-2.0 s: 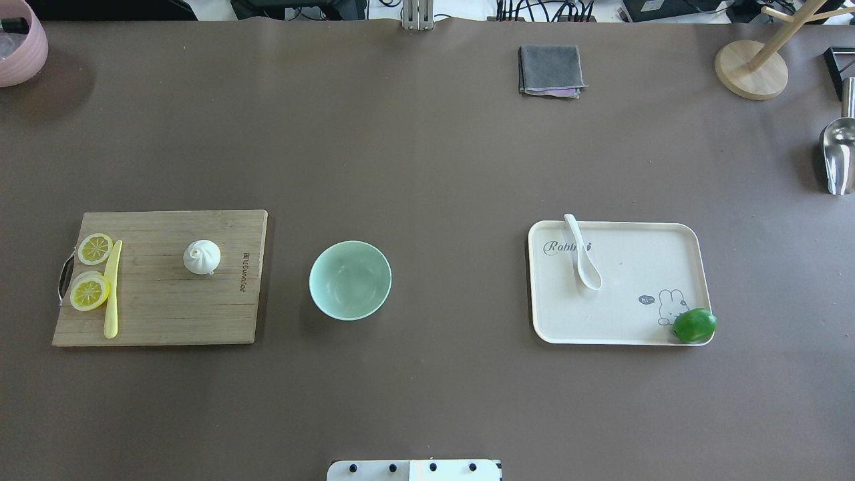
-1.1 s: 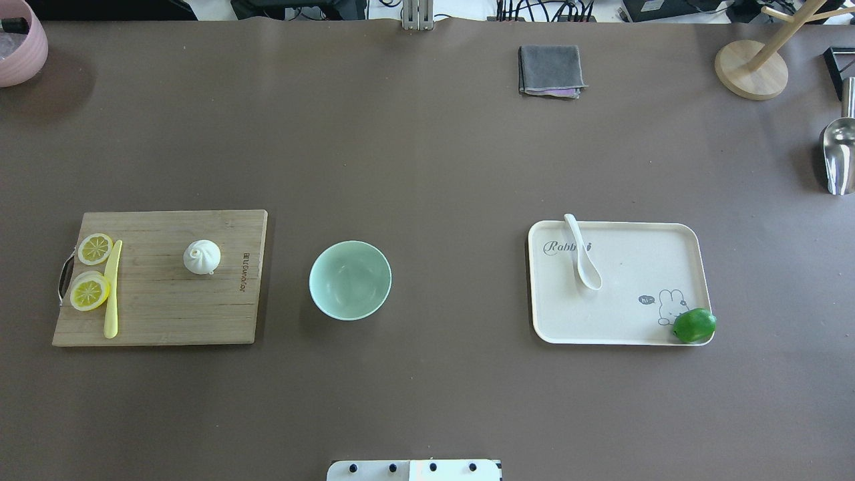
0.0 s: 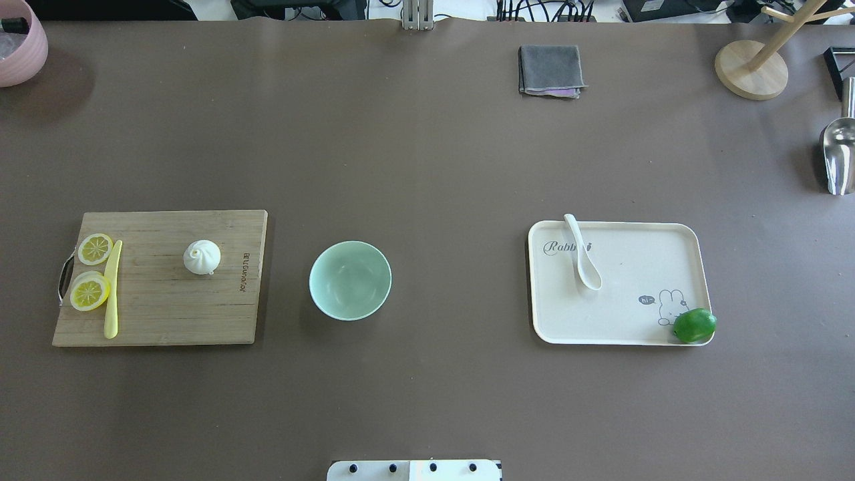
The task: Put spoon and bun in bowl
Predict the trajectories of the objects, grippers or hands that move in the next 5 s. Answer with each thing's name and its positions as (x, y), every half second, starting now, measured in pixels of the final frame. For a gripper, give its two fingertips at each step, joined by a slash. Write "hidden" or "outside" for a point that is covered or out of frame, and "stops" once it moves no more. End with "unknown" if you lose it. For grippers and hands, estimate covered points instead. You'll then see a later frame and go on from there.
white ceramic spoon: (584, 255) (584, 255) (584, 255) (584, 255) (584, 255) (584, 255) (578, 254) (500, 244) hidden hidden (365, 271)
robot's left gripper: outside outside outside outside/(1, 181) stops
robot's right gripper: outside (759, 145)/(812, 138) (624, 193)/(674, 188) (572, 240)/(618, 230) (563, 254)/(599, 245) (567, 252)/(588, 247) (553, 243)/(564, 241) (496, 232)/(506, 233) (411, 249)/(421, 255) (361, 261)/(370, 268) (352, 258)/(371, 273)

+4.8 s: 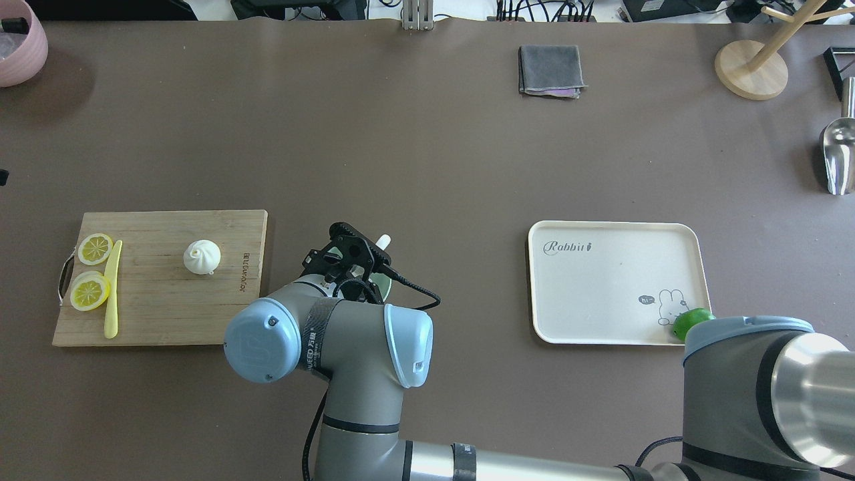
white steamed bun: (202, 257) (202, 257) (202, 257) (202, 257) (203, 255) (219, 246) (287, 235) (340, 250) (344, 269) (341, 285) (341, 285)
robot's left gripper: outside outside/(5, 180) (51, 178)/(93, 191) (148, 224)/(192, 239) (176, 251)/(212, 265) (206, 250)/(218, 254) (282, 238)/(292, 239) (344, 256)/(356, 258) (321, 251)/(367, 258) (265, 224)/(315, 235) (118, 172)/(168, 190)
robot's right gripper: (357, 265)/(367, 273) (341, 232)/(381, 258) (421, 181)/(475, 200) (538, 147)/(594, 149) (577, 142)/(632, 140) (579, 141)/(634, 140) (580, 142)/(635, 140) (579, 143)/(634, 142) (580, 144)/(635, 143) (642, 139)/(697, 132) (825, 154)/outside

